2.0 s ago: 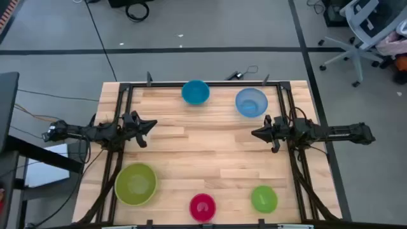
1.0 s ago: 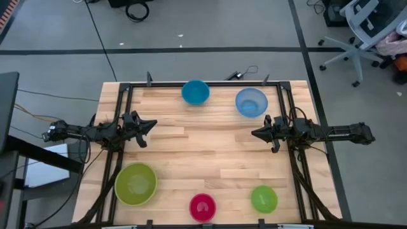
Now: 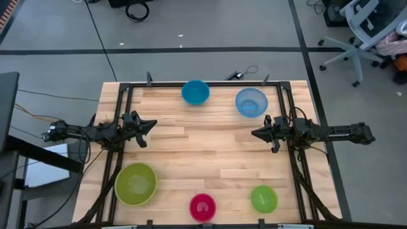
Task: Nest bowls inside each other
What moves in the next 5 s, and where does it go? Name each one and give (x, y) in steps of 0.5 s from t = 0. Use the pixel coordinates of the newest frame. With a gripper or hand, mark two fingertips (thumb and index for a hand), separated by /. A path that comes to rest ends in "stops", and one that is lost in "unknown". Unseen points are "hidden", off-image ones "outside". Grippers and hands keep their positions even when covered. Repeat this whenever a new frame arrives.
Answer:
translucent light blue bowl: (251, 102) (251, 102) (251, 102) (251, 102) (251, 103) (247, 104) (244, 105) (221, 113) (200, 119) (184, 125) (161, 148)
robot's left gripper: (157, 122)/(157, 122) (155, 119)/(155, 119) (154, 117)/(154, 118) (160, 117)/(161, 119) (158, 120)/(162, 124) (160, 120)/(165, 125) (162, 115)/(168, 119) (180, 103)/(185, 107) (184, 102)/(190, 109) (181, 105)/(181, 106) (153, 142)/(153, 143)
robot's right gripper: (251, 133)/(251, 132) (251, 127)/(251, 126) (256, 109)/(256, 109) (238, 101)/(238, 101) (266, 88)/(268, 88) (264, 100)/(273, 100) (260, 103)/(260, 103) (231, 108)/(231, 107) (212, 107)/(212, 106) (204, 108)/(206, 106) (218, 95)/(222, 92)

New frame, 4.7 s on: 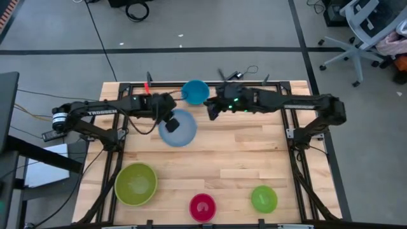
translucent light blue bowl: (177, 128) (151, 161) (135, 182) stops
robot's left gripper: (173, 115)/(173, 115) (148, 150)/(148, 150) (138, 165)/(138, 166) (131, 167)/(135, 177) (136, 155)/(141, 165) (141, 142)/(148, 151) (158, 124)/(165, 132) (161, 118)/(168, 126) (159, 114)/(167, 120) (157, 114)/(166, 120) (155, 115)/(164, 121)
robot's right gripper: (204, 104)/(207, 101) (221, 99)/(224, 97) (210, 113)/(214, 111) (206, 111)/(210, 109) (202, 107)/(206, 107) (204, 103)/(209, 102) (208, 97)/(213, 97) (204, 94)/(209, 94) (205, 95)/(205, 95) (202, 93)/(207, 93) (202, 91)/(208, 93)

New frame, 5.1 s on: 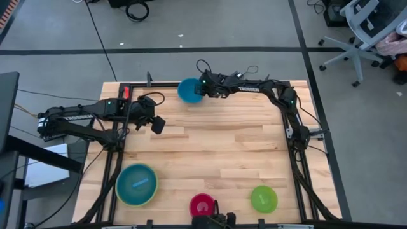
teal bowl: (191, 90) (186, 100) (182, 107) (176, 113) (164, 133) (148, 160) (136, 182) stops
small green bowl: (264, 199) (264, 199) (264, 199) (264, 199) (264, 199) (264, 199) (264, 199) (264, 199) (264, 199) (256, 192) (236, 160)
robot's left gripper: (155, 115)/(164, 121) (155, 112)/(164, 118) (163, 105)/(172, 110) (166, 106)/(166, 107) (141, 144)/(141, 145) (133, 170)/(133, 170) (125, 165)/(128, 172) (152, 159)/(154, 164) (173, 154)/(176, 159) (177, 157)/(180, 161) (181, 150)/(184, 154)
robot's right gripper: (201, 93)/(208, 94) (199, 96)/(200, 96) (191, 100)/(192, 99) (188, 104)/(191, 102) (203, 93)/(209, 89) (222, 98)/(229, 94) (226, 106)/(232, 101) (246, 153)/(250, 147) (265, 187)/(266, 179) (262, 188)/(263, 183) (241, 154)/(242, 154)

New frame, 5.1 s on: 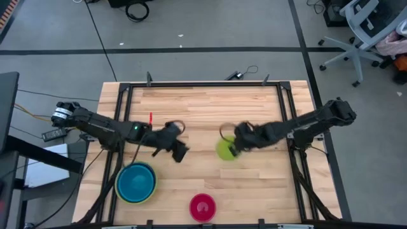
small green bowl: (229, 148) (207, 122) (198, 119) (174, 137) (145, 170) (135, 183) stops
robot's left gripper: (186, 144)/(189, 148) (191, 115)/(196, 120) (184, 109)/(189, 112) (174, 120)/(174, 120) (138, 166)/(138, 166) (132, 169)/(133, 176) (144, 158)/(148, 166) (162, 148)/(165, 156) (162, 148)/(164, 157) (173, 157)/(175, 166) (174, 171)/(177, 179)
robot's right gripper: (236, 142)/(237, 142) (216, 116)/(216, 116) (206, 108)/(207, 108) (203, 117)/(206, 113) (215, 117)/(220, 113) (215, 149)/(218, 144) (209, 152)/(211, 147) (204, 157)/(206, 153) (211, 182)/(214, 178) (222, 192)/(224, 188) (211, 187)/(214, 182)

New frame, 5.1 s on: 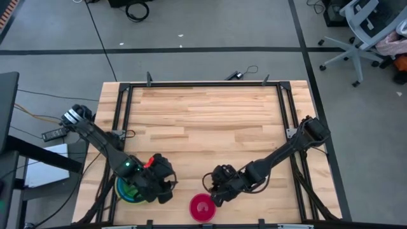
pink bowl: (202, 207) (203, 205) (204, 192) (197, 165) (193, 151) (171, 163) (149, 176) (135, 183) stops
human hand: outside outside outside outside outside outside outside (53, 11)/(54, 15) (128, 24)/(128, 29) (196, 34)/(195, 39) (257, 53)/(255, 60)
robot's left gripper: (175, 173)/(178, 181) (177, 175)/(180, 184) (182, 169)/(185, 177) (186, 147)/(192, 156) (189, 138)/(192, 142) (163, 144)/(163, 144) (138, 174)/(139, 175) (129, 175)/(133, 182) (124, 170)/(129, 177) (158, 141)/(161, 147) (182, 127)/(183, 132)
robot's right gripper: (210, 190)/(213, 184) (208, 201)/(211, 194) (206, 181)/(207, 180) (199, 154)/(200, 154) (197, 142)/(197, 141) (189, 132)/(195, 123) (196, 131)/(203, 122) (198, 136)/(205, 128) (200, 138)/(206, 130) (203, 131)/(207, 122) (222, 135)/(222, 132)

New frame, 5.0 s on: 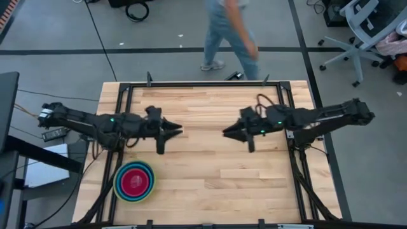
dark green board: hidden hidden (324, 128) (328, 102) (298, 53) (250, 10) (164, 9) (91, 12) (47, 16) (33, 18) (13, 22)
human hand: (257, 53)/(255, 60) (300, 79)/(303, 83) (324, 77)/(329, 79) (333, 42)/(339, 44) outside outside outside outside outside outside outside
robot's left gripper: (182, 127)/(183, 132) (164, 124)/(164, 124) (160, 128)/(160, 128) (158, 128)/(158, 129) (155, 127)/(155, 127) (157, 133)/(157, 133) stops
robot's right gripper: (222, 135)/(222, 132) (244, 124)/(244, 124) (251, 127)/(251, 127) (251, 130)/(251, 130) (253, 129)/(253, 129) stops

